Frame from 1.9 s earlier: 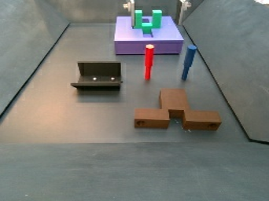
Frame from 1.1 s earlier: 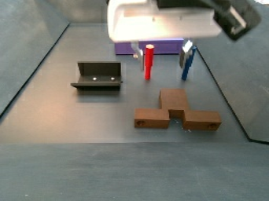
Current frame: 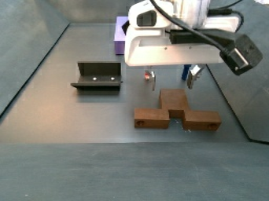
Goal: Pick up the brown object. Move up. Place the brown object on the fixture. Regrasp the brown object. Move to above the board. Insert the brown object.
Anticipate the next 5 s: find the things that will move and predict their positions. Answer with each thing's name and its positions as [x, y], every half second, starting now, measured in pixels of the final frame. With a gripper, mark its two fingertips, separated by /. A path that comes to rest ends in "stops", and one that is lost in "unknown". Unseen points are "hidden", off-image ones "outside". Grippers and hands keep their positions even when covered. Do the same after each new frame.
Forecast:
brown T-shaped block: [176, 111] [176, 111] [176, 111] [176, 111] [176, 110] [176, 110] [176, 110] [178, 107] [180, 107] [180, 103] [168, 93]
gripper: [152, 87]/[186, 86] [152, 92]/[185, 91] [152, 95]/[184, 94] [152, 96]/[184, 96] [153, 97]/[185, 97] [153, 98]/[185, 97] [163, 98]/[177, 98] [164, 93]/[178, 93] [164, 95]/[179, 95] [165, 92]/[179, 92] [167, 79]/[182, 79]

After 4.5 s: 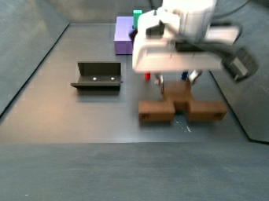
brown T-shaped block: [180, 103] [168, 93] [155, 82] [142, 72] [128, 69] [116, 69] [108, 68] [97, 67] [89, 63] [90, 63] [95, 66]
gripper: [165, 92]/[179, 92] [167, 79]/[182, 79] [148, 64]/[165, 64] [133, 55]/[150, 55] [121, 49]/[137, 50] [109, 44]/[125, 46] [102, 45]/[118, 47] [94, 49]/[108, 50] [84, 42]/[98, 43] [83, 40]/[98, 41] [88, 43]/[102, 44]

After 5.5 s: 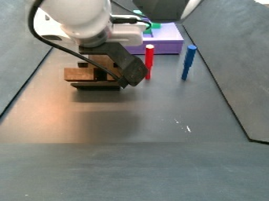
gripper: [93, 48]/[107, 48] [90, 51]/[115, 52] [85, 52]/[115, 54] [85, 54]/[115, 55] [80, 53]/[113, 55] [79, 50]/[112, 51] [82, 44]/[115, 42] [77, 42]/[109, 40] [77, 42]/[110, 43] [80, 41]/[113, 42] [82, 39]/[115, 41]

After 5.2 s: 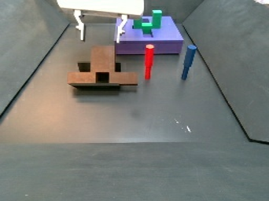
brown T-shaped block: [103, 70] [103, 70] [102, 70] [102, 70] [102, 70] [100, 69] [100, 68] [99, 52] [97, 36] [92, 9] hidden
gripper: [83, 40]/[116, 43] [85, 43]/[116, 46] [83, 51]/[114, 53] [86, 58]/[116, 59] [86, 60]/[116, 60] [94, 60]/[108, 60] [95, 59]/[108, 59] [94, 59]/[108, 59] [94, 51]/[108, 51] outside outside

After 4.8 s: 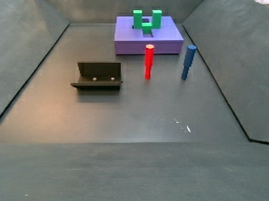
brown T-shaped block: hidden hidden hidden hidden hidden hidden hidden [150, 1] [143, 6] [147, 6] [149, 12]

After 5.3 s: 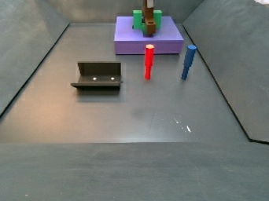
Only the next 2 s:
brown T-shaped block: [149, 17] [149, 20] [148, 20] stops

